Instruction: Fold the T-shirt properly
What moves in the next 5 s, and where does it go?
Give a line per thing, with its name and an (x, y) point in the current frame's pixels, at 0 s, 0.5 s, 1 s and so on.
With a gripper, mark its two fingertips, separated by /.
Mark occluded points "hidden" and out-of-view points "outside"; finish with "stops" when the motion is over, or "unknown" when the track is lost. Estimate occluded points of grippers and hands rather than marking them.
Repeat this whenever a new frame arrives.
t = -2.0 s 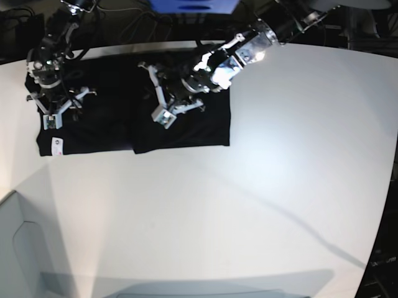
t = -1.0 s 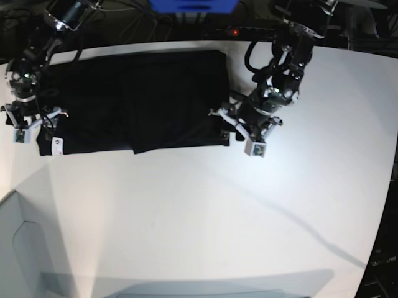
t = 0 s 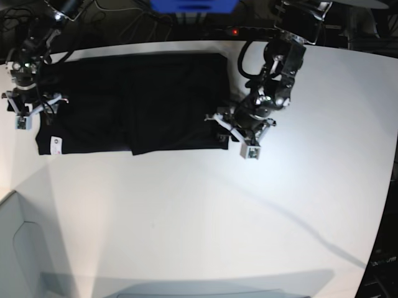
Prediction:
black T-shirt with orange print: (134, 104) (134, 104) (133, 104) (134, 105) (152, 106) (175, 105) (177, 106) (178, 106) stops
robot's left gripper: (233, 139)/(220, 138) (234, 139)/(220, 138) (234, 138)/(220, 137) (257, 133)/(243, 134) (245, 134)/(232, 134) (246, 135)/(232, 135) (273, 133)/(259, 135) (321, 133)/(308, 137) (320, 133)/(307, 137) (328, 137)/(315, 142) (366, 131)/(352, 141)
robot's right gripper: (51, 124)/(31, 123) (60, 117)/(41, 115) (59, 116)/(56, 116) (50, 131)/(47, 131) (118, 141)/(114, 142) (211, 122)/(208, 125) (211, 114)/(202, 122) (182, 127)/(162, 143) (159, 130)/(140, 142) (213, 84)/(199, 104) (195, 98)/(178, 115)

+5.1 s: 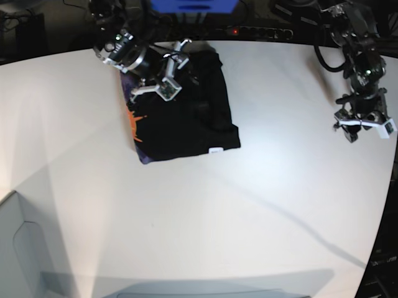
black T-shirt with orange print: (180, 107) (181, 105) (181, 106) (181, 106) (181, 106) (179, 108) (176, 112) (165, 116) (147, 116) stops
robot's left gripper: (366, 130)/(352, 140) (365, 131)/(351, 140) (364, 126)/(351, 136) (336, 116)/(323, 126) (256, 103)/(241, 114) (227, 105)/(214, 108) (215, 124)/(212, 124) (171, 152)/(169, 149) (139, 166)/(139, 149) (179, 242)/(160, 217) (317, 171)/(293, 165)
robot's right gripper: (198, 83)/(182, 100) (226, 85)/(211, 103) (239, 83)/(226, 100) (225, 123)/(209, 141) (161, 152)/(140, 164) (140, 157)/(118, 167) (118, 158)/(97, 166) (78, 151)/(57, 153) (66, 130)/(46, 130) (74, 136)/(55, 136) (115, 109)/(111, 109)

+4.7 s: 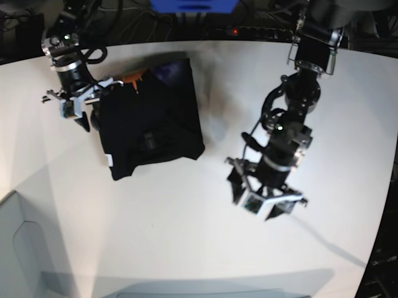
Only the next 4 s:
robot's left gripper: (261, 221)/(237, 206) (334, 163)/(309, 161) (347, 132)/(326, 136) (357, 112)/(348, 116) (354, 89)/(350, 90) (345, 14)/(345, 14) outside (266, 24)/(266, 24) (264, 29)/(264, 29)
robot's right gripper: (98, 128)/(89, 129) (120, 104)/(117, 105) (89, 113)/(86, 114) (97, 98)/(94, 99) (80, 91)/(77, 91) (87, 21)/(85, 21) (123, 16)/(121, 16) (125, 28)/(123, 27) (135, 31)/(133, 32)

